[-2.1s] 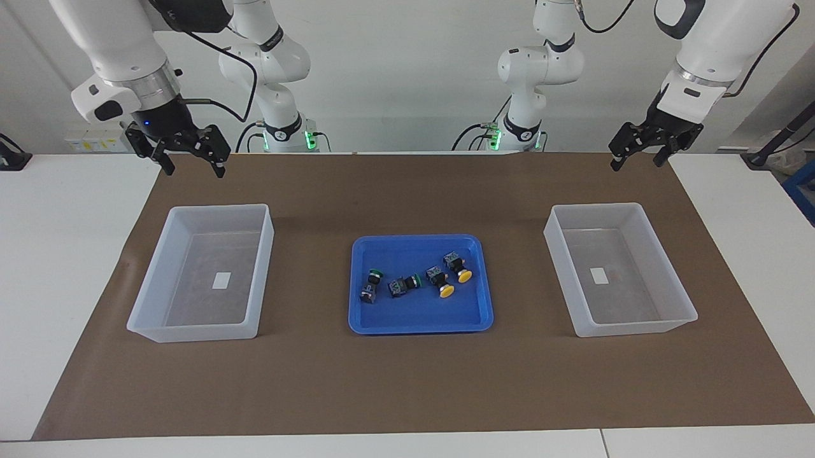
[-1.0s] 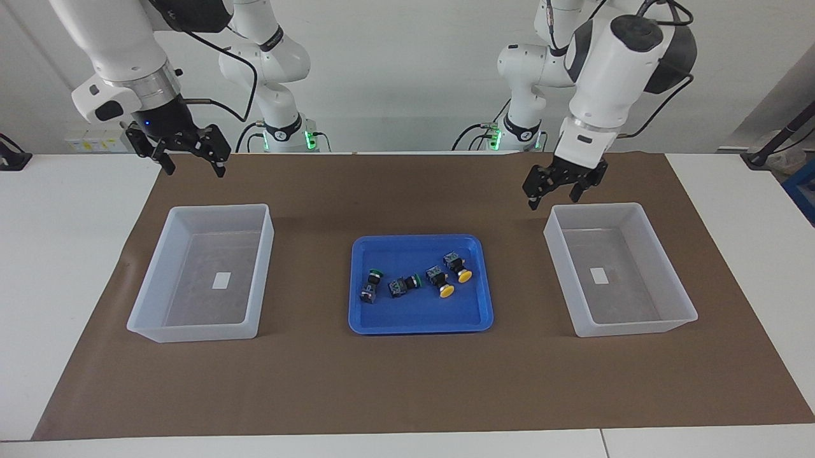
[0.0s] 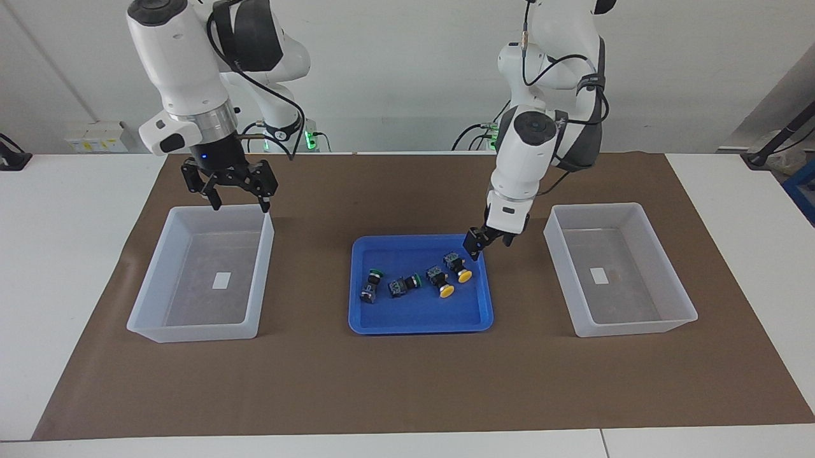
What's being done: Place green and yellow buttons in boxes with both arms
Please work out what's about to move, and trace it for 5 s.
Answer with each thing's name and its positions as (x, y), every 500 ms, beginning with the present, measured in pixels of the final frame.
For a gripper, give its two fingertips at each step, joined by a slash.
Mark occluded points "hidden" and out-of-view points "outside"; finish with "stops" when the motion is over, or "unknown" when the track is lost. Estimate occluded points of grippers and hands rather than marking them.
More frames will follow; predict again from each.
yellow push button: (458, 267) (458, 267) (458, 267) (458, 267) (463, 267) (467, 266) (531, 261) (597, 258) (617, 261) (600, 269) (595, 274)
green push button: (371, 286) (371, 286) (371, 286) (371, 286) (371, 286) (371, 286) (371, 286) (361, 283) (318, 278) (252, 274) (223, 276)
robot's left gripper: (476, 259)/(506, 245) (452, 273)/(479, 258) (453, 276)/(477, 262) (452, 276)/(467, 266) (453, 278)/(463, 272) (464, 277)/(473, 270) (526, 269)/(536, 262) (603, 264)/(616, 259) (611, 269)/(624, 267) (595, 275)/(607, 274) (595, 276)/(614, 275)
robot's right gripper: (219, 207)/(264, 210) (254, 235)/(295, 241) (294, 245)/(333, 253) (329, 267)/(364, 277) (352, 274)/(386, 284) (357, 280)/(384, 290) (365, 285)/(377, 289) (363, 285)/(374, 289) (314, 272)/(325, 278) (248, 269)/(260, 273) (217, 273)/(230, 276)

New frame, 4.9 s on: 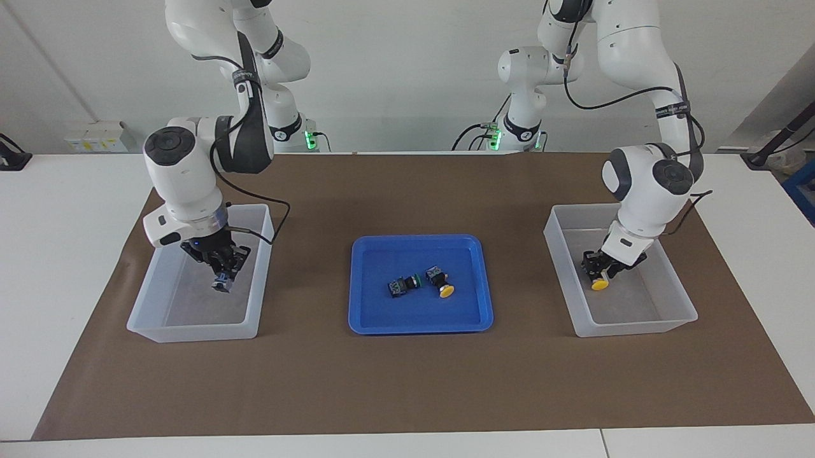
yellow push button: (441, 282) (441, 282) (441, 282) (441, 282) (441, 282) (440, 279) (442, 279) (466, 288) (521, 287) (583, 274) (618, 266)
robot's left gripper: (594, 277)/(612, 276) (605, 265)/(626, 263) (539, 263)/(558, 260) (482, 267)/(498, 263) (446, 284)/(461, 281) (433, 285)/(448, 282) (436, 286)/(447, 284) (457, 296)/(468, 293) (517, 302)/(528, 297) (573, 278)/(586, 275) (625, 267)/(638, 266)
robot's right gripper: (219, 272)/(232, 275) (209, 278)/(222, 279) (217, 276)/(229, 277) (205, 273)/(236, 275) (204, 261)/(245, 263) (255, 261)/(294, 269) (305, 264)/(338, 280) (351, 267)/(376, 288) (385, 269)/(407, 291) (392, 273)/(413, 295) (398, 282)/(408, 292)

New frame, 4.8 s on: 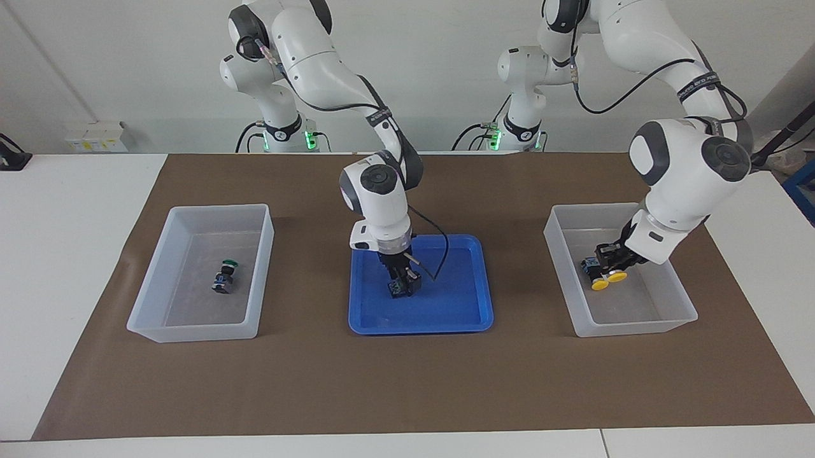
green push button: (404, 285) (386, 283) (331, 275) (250, 273) (203, 278) (193, 283) (200, 285) stops
robot's left gripper: (605, 271)/(618, 270) (633, 268)/(646, 268) (617, 270)/(629, 269) (613, 269)/(638, 267) (639, 226)/(668, 225) (623, 198)/(654, 199) (605, 192)/(637, 195) (624, 190)/(655, 193) (627, 189)/(658, 190) (621, 194)/(653, 192) (619, 190)/(652, 189)
robot's right gripper: (395, 279)/(411, 295) (397, 283)/(406, 292) (326, 270)/(338, 279) (237, 270)/(253, 275) (195, 274)/(213, 276) (183, 283)/(201, 284) (186, 282)/(209, 283) (170, 278)/(210, 280) (176, 260)/(217, 264) (174, 223)/(219, 226) (150, 195)/(196, 198)

